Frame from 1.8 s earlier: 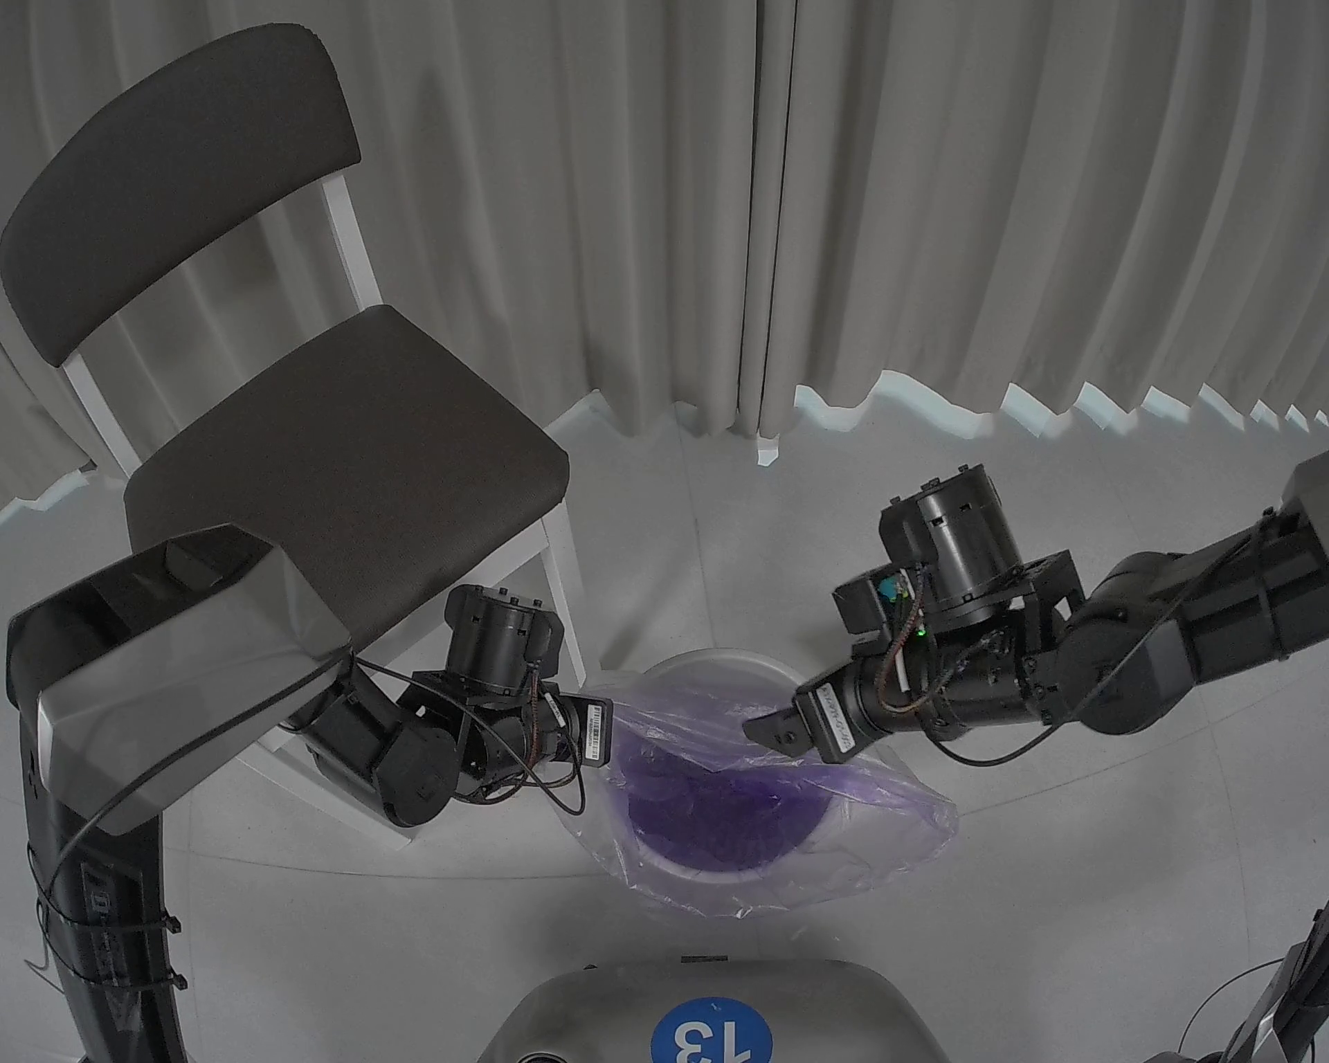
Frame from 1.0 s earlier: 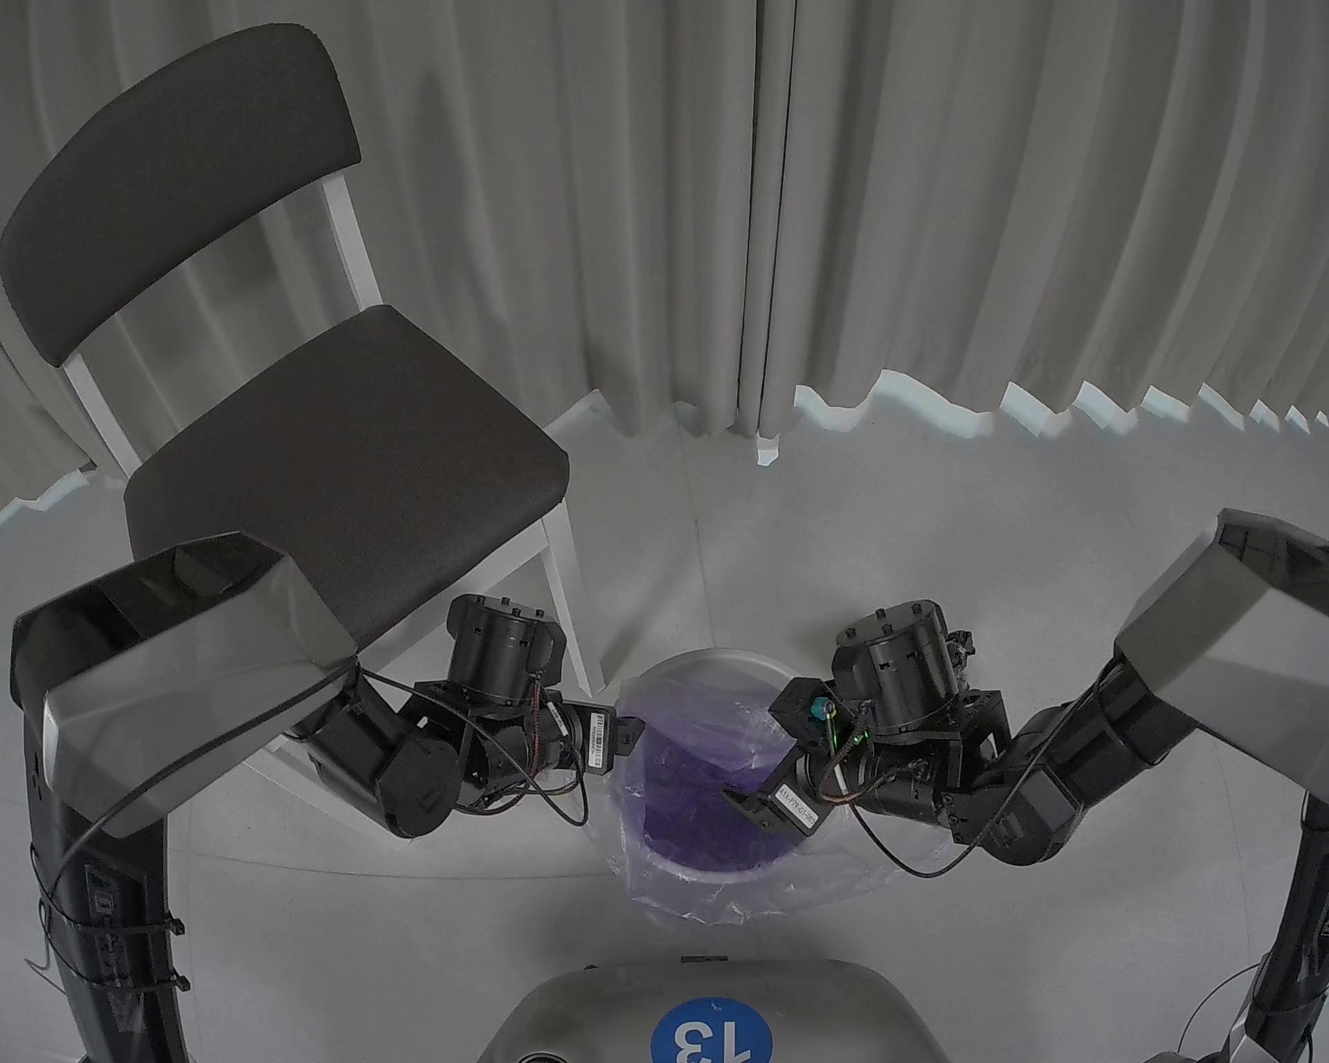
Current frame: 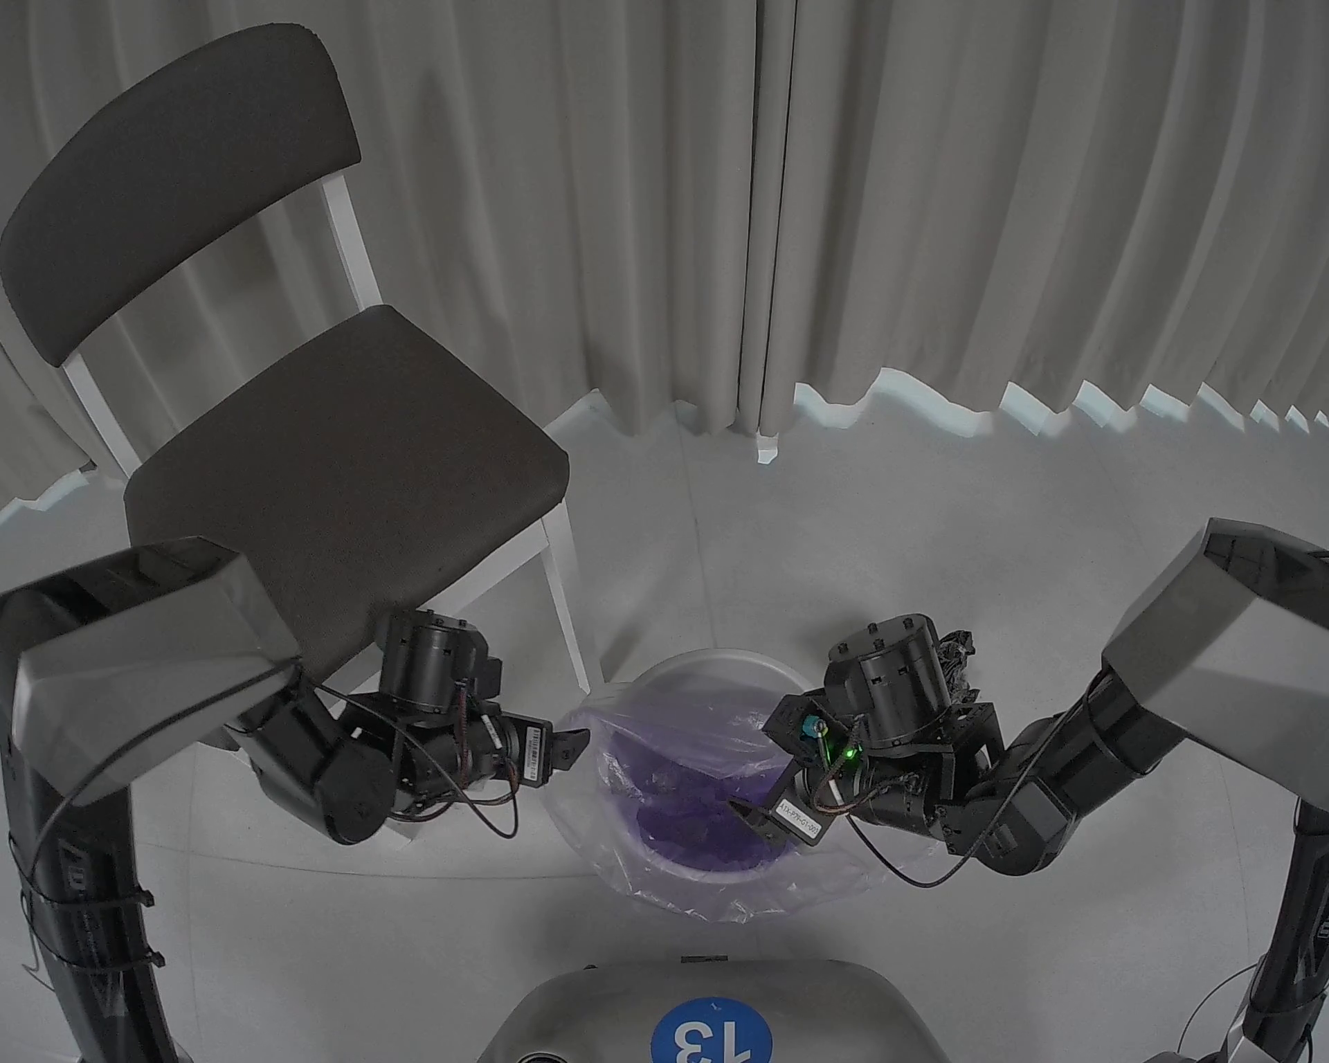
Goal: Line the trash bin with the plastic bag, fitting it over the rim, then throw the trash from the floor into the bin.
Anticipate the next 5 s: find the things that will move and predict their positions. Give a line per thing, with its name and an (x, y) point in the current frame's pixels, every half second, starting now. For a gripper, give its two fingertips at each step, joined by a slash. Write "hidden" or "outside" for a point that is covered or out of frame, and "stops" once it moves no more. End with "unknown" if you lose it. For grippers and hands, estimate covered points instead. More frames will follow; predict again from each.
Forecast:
purple plastic bag: (739, 797) (737, 796) (735, 795) (736, 794) (739, 788) (739, 775) (732, 761) (725, 747) (728, 750) stops
robot's left gripper: (489, 721)/(582, 741) (448, 715)/(543, 739) (455, 713)/(551, 741) (454, 708)/(552, 736) (453, 704)/(551, 732) (445, 711)/(544, 740) (461, 716)/(562, 748) (463, 718)/(564, 751) (464, 712)/(566, 745) (483, 715)/(588, 753) (514, 722)/(616, 777)
robot's right gripper: (735, 803)/(803, 710) (735, 805)/(795, 709) (774, 795)/(819, 700) (795, 792)/(840, 699) (844, 726)/(846, 722) (859, 640)/(862, 636) (854, 572)/(856, 568) (744, 583)/(815, 500) (778, 604)/(850, 525) (764, 649)/(840, 582) (817, 694)/(892, 622)

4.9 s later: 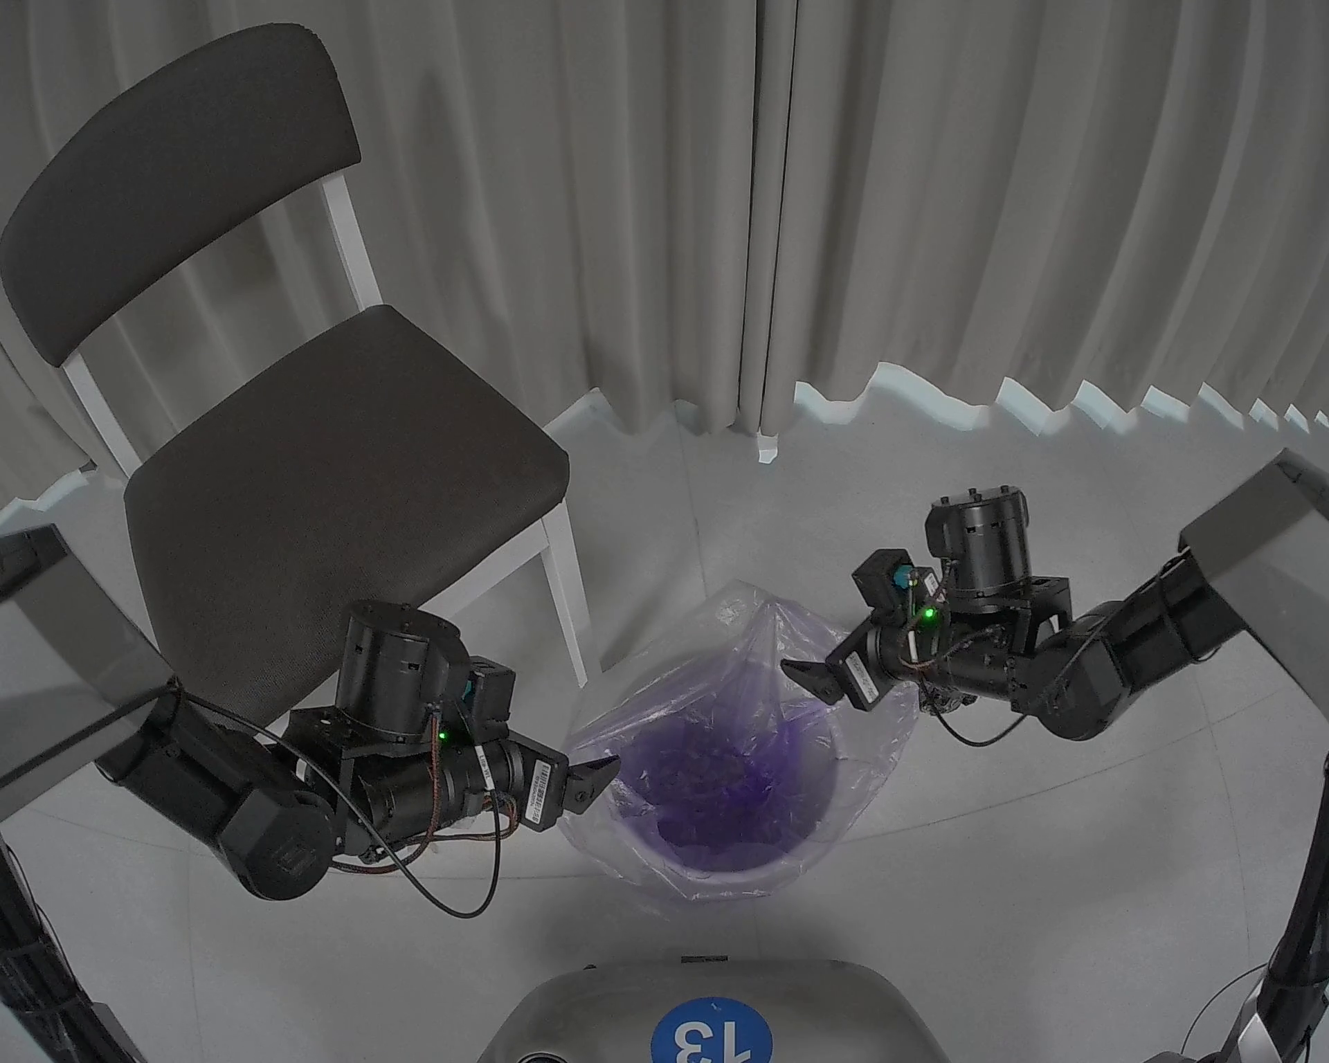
purple plastic bag: (737, 750) (738, 750) (741, 751) (750, 757) (759, 764) (761, 768) (758, 770) (748, 779) (741, 794) (734, 810) (651, 802)
white trash bin: (721, 766) (721, 766) (723, 767) (734, 774) (745, 780) (750, 783) (750, 783) (750, 783) (739, 801) (729, 819) (664, 820)
robot's left gripper: (510, 722)/(614, 772) (540, 703)/(634, 762) (564, 689)/(665, 733) (559, 707)/(672, 754) (548, 773)/(647, 842) (533, 730)/(625, 791) (510, 726)/(600, 782) (491, 729)/(578, 785) (515, 727)/(599, 781) (531, 737)/(612, 791) (525, 732)/(608, 785)
robot's right gripper: (794, 673)/(870, 603) (909, 725)/(986, 653) (935, 724)/(1015, 660) (946, 749)/(1027, 684) (932, 753)/(1012, 690) (930, 726)/(1003, 676) (904, 722)/(972, 679) (884, 745)/(950, 702) (868, 764)/(935, 716) (852, 815)/(919, 759) (854, 815)/(922, 755)

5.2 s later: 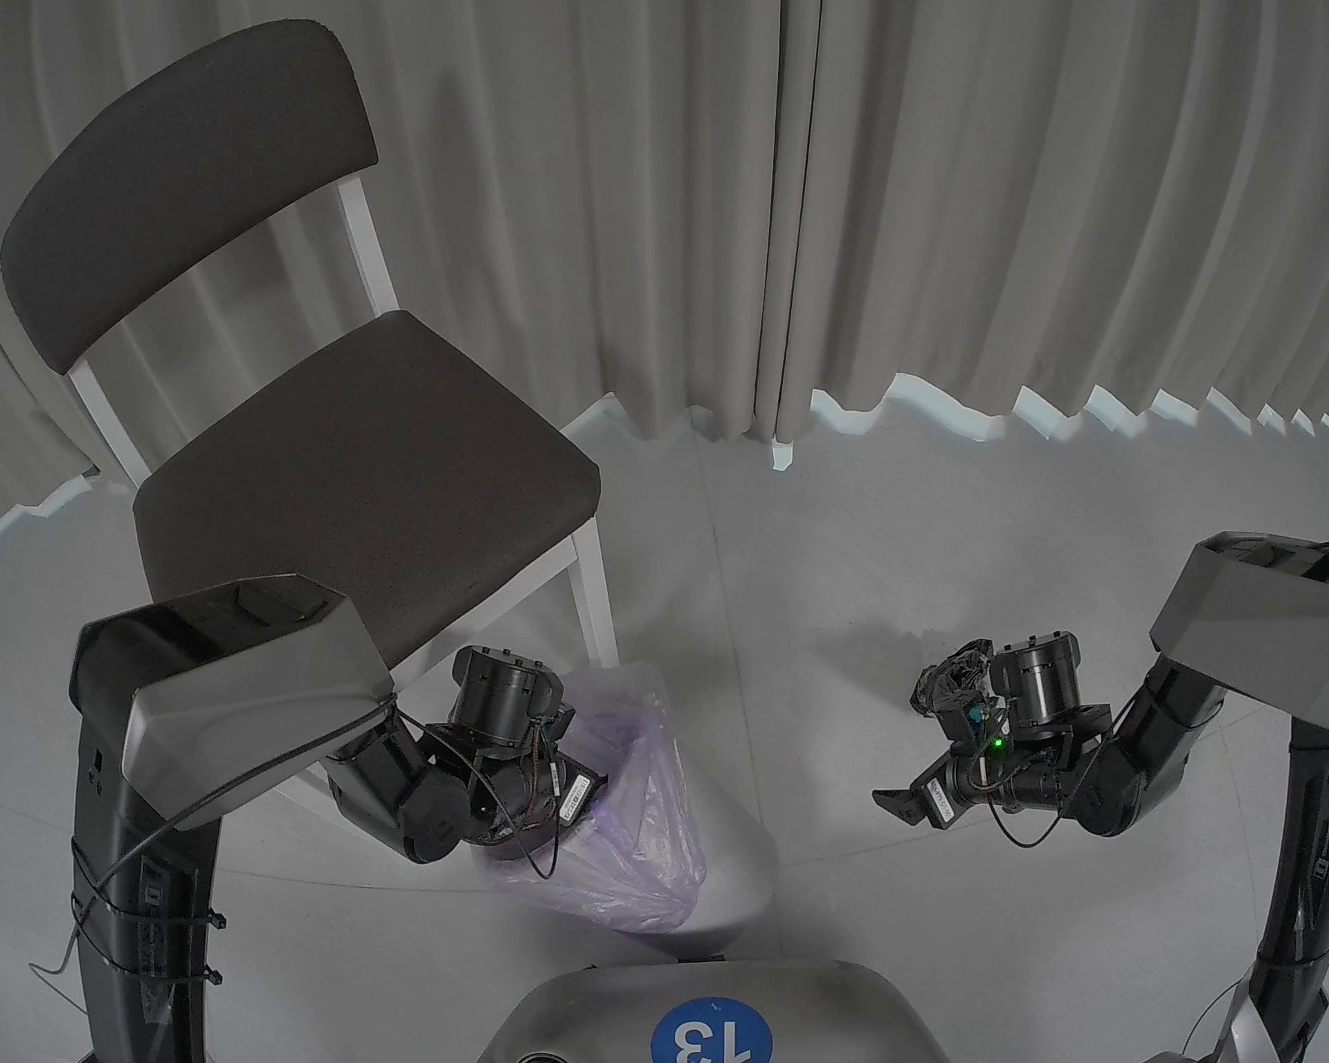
purple plastic bag: (602, 806) (644, 812) (775, 800) (883, 815) (899, 837) (815, 807) (749, 807) stops
white trash bin: (642, 824) (650, 820) (756, 814) (843, 826) (857, 843) (794, 820) (745, 823) (737, 820) stops
robot's left gripper: (525, 730)/(607, 782) (575, 742)/(662, 800) (673, 803)/(764, 870) (666, 858)/(753, 927) (651, 831)/(743, 899) (597, 819)/(698, 884) (593, 788)/(711, 842) (586, 799)/(702, 850) (582, 781)/(697, 829) (581, 784)/(694, 830) (587, 773)/(699, 817)
robot's right gripper: (880, 800)/(949, 742) (907, 785)/(976, 729) (932, 777)/(1003, 722) (941, 793)/(1011, 737) (855, 858)/(924, 808) (778, 831)/(850, 782) (761, 827)/(836, 772) (790, 780)/(866, 733) (862, 731)/(936, 696) (863, 745)/(934, 716) (823, 778)/(890, 748)

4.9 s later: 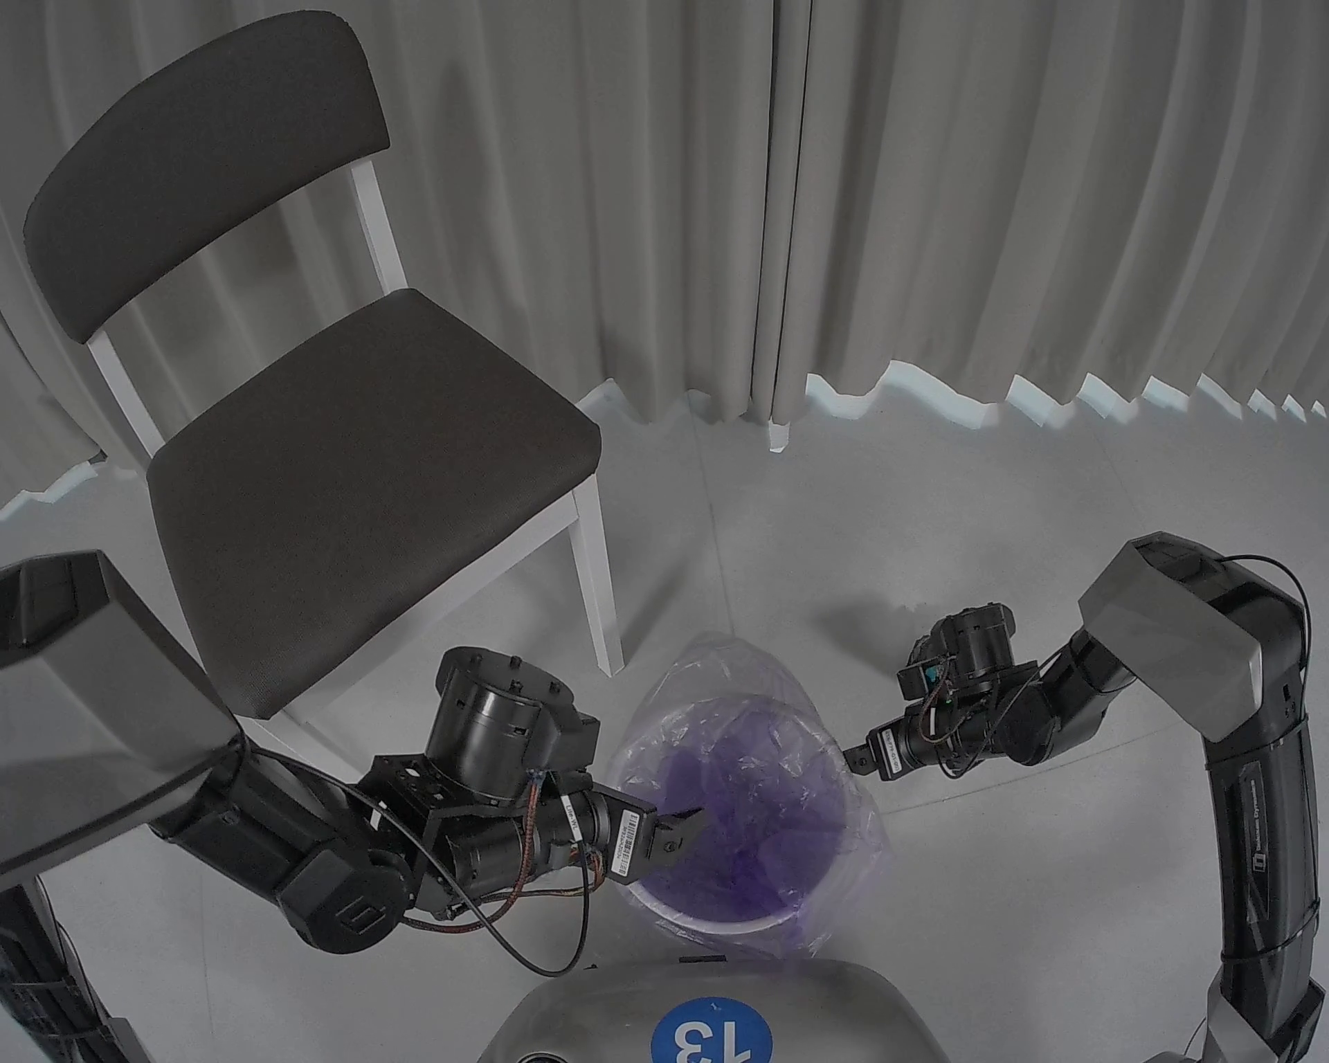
purple plastic bag: (743, 806) (736, 808) (730, 810) (729, 810) (729, 812) (730, 829) stops
white trash bin: (735, 816) (726, 816) (721, 816) (721, 816) (721, 816) (726, 837) (729, 851) stops
robot's left gripper: (586, 777)/(698, 821) (600, 723)/(707, 768) (609, 675)/(706, 718) (631, 645)/(721, 682) (619, 647)/(705, 680) (573, 702)/(657, 735) (554, 697)/(641, 729) (537, 678)/(631, 711) (502, 731)/(602, 773) (484, 756)/(586, 805) (476, 766)/(578, 816)
robot's right gripper: (832, 766)/(898, 737) (800, 775)/(867, 741) (859, 736)/(928, 706) (912, 702)/(985, 667) (941, 706)/(1014, 664) (943, 711)/(1016, 665) (925, 759)/(998, 711) (882, 804)/(951, 762) (864, 820)/(930, 781) (833, 781)/(900, 747) (854, 730)/(923, 702)

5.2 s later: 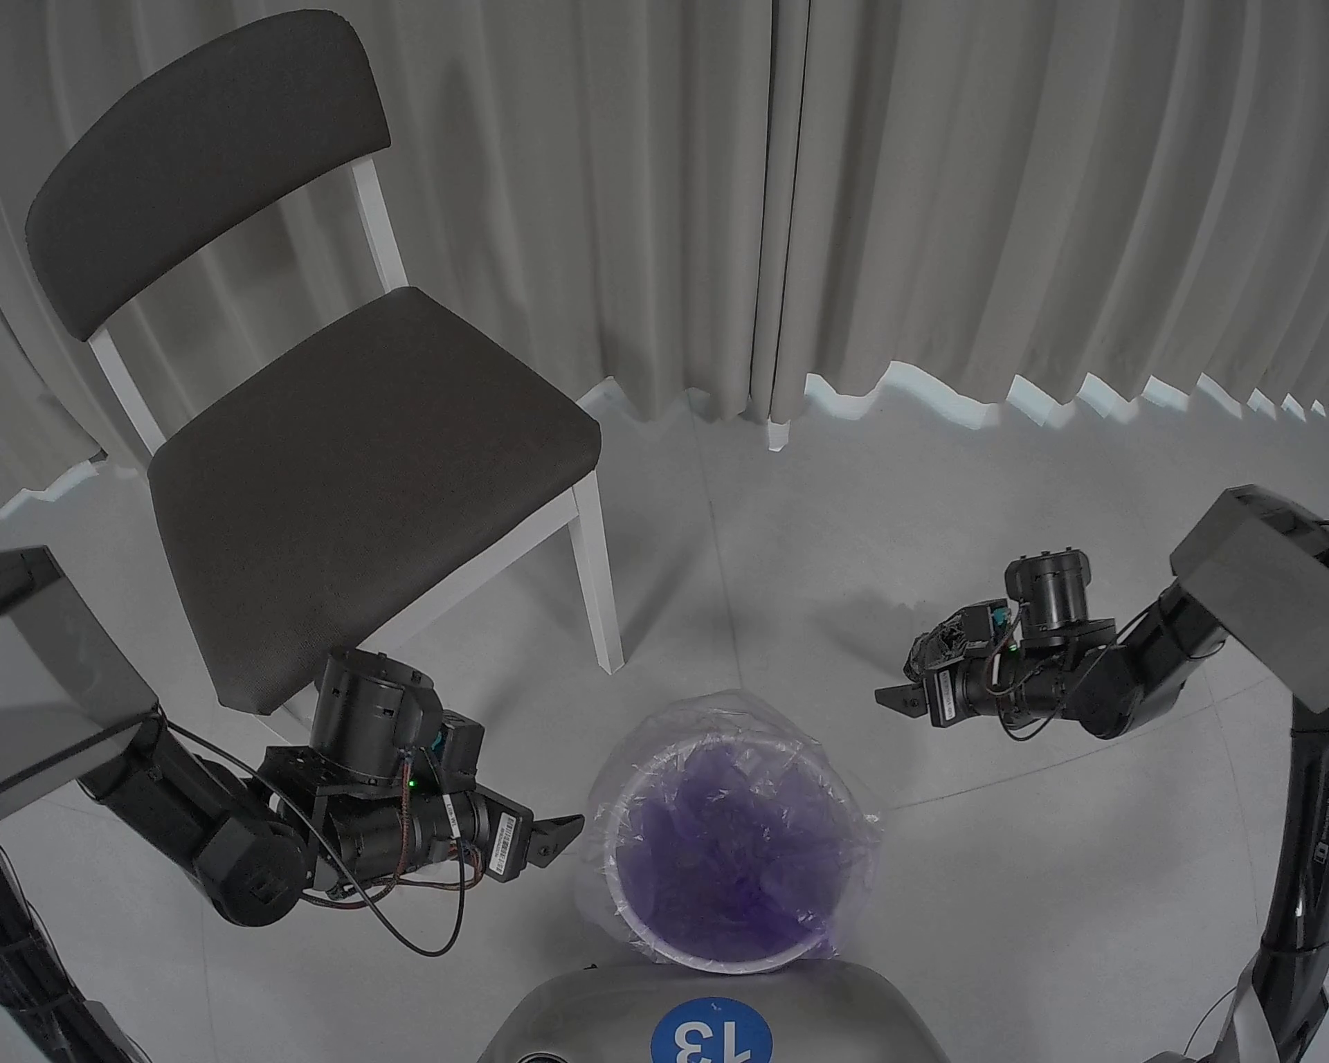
purple plastic bag: (729, 837) (729, 837) (729, 837) (731, 837) (749, 827) stops
robot's left gripper: (477, 780)/(577, 832) (490, 811)/(582, 870) (490, 872)/(571, 937) (513, 854)/(590, 914) (541, 796)/(617, 848) (529, 739)/(606, 785) (529, 708)/(616, 753) (582, 701)/(667, 746) (578, 692)/(663, 734) (579, 684)/(666, 727) (573, 704)/(656, 746)
robot's right gripper: (883, 696)/(955, 673) (947, 685)/(1021, 670) (972, 680)/(1047, 667) (975, 679)/(1050, 667) (975, 681)/(1050, 669) (976, 680)/(1052, 668) (979, 677)/(1054, 665) (986, 672)/(1061, 661) stops

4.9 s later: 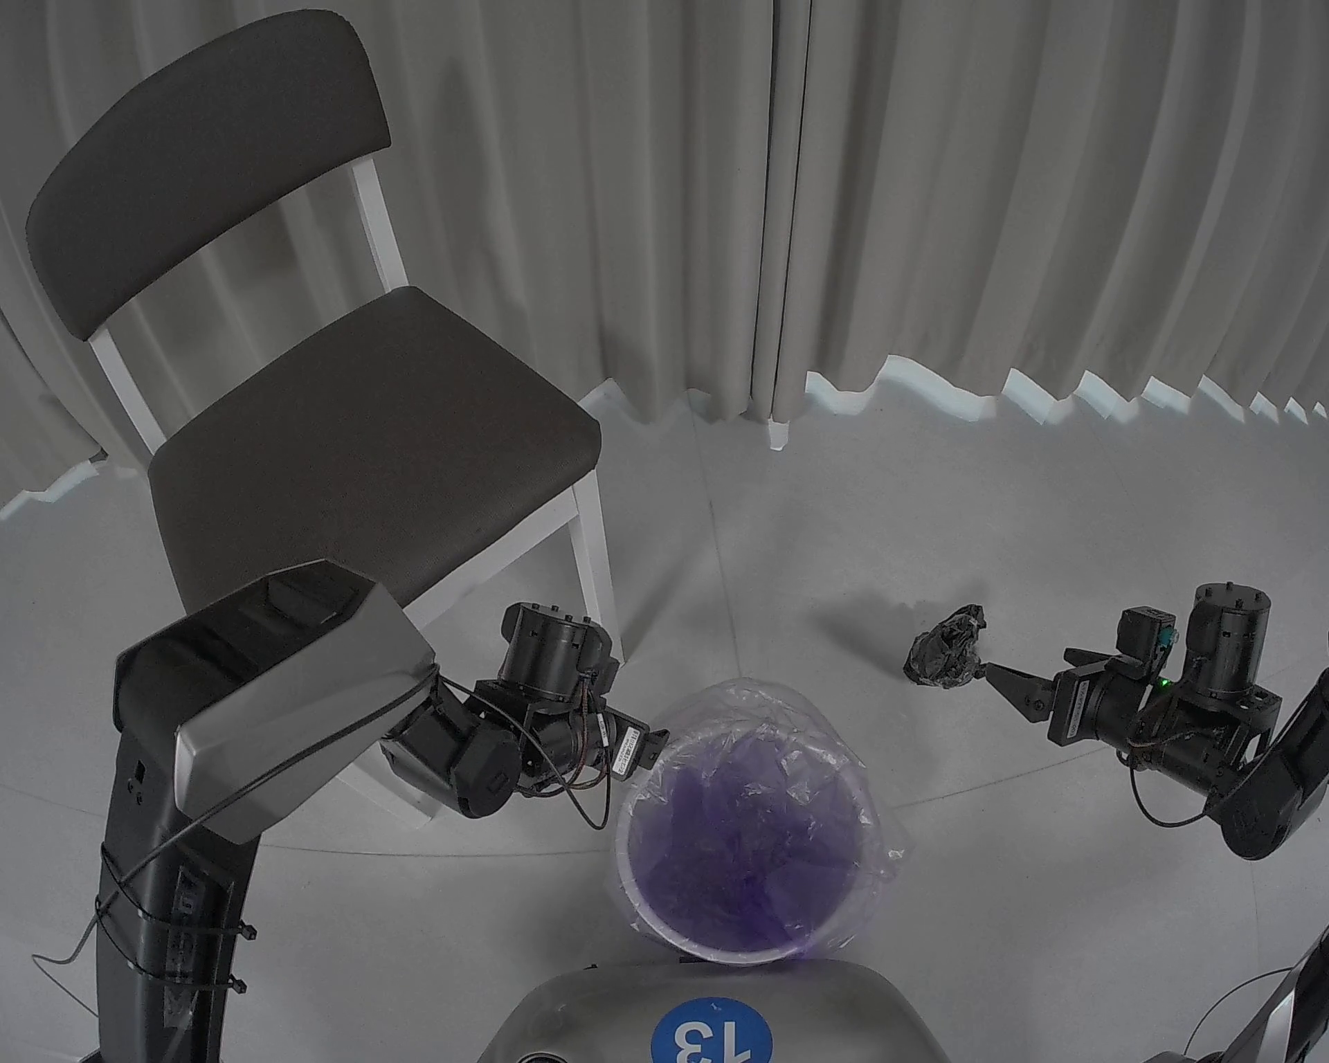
robot's left gripper: (576, 698)/(660, 741) (573, 724)/(654, 766) (550, 699)/(633, 738) (514, 683)/(606, 720) (497, 651)/(597, 686) (490, 633)/(593, 667) (480, 628)/(585, 663) (479, 629)/(588, 664) (487, 612)/(605, 639) (483, 617)/(608, 644) (473, 668)/(597, 698)
robot's right gripper: (989, 674)/(1064, 661) (992, 672)/(1066, 661) (983, 710)/(1057, 694) (949, 795)/(1022, 761) (904, 874)/(973, 819) (878, 862)/(943, 811) (896, 793)/(960, 751) (911, 705)/(982, 694) (849, 690)/(925, 683) (861, 685)/(936, 687) (868, 724)/(943, 717)

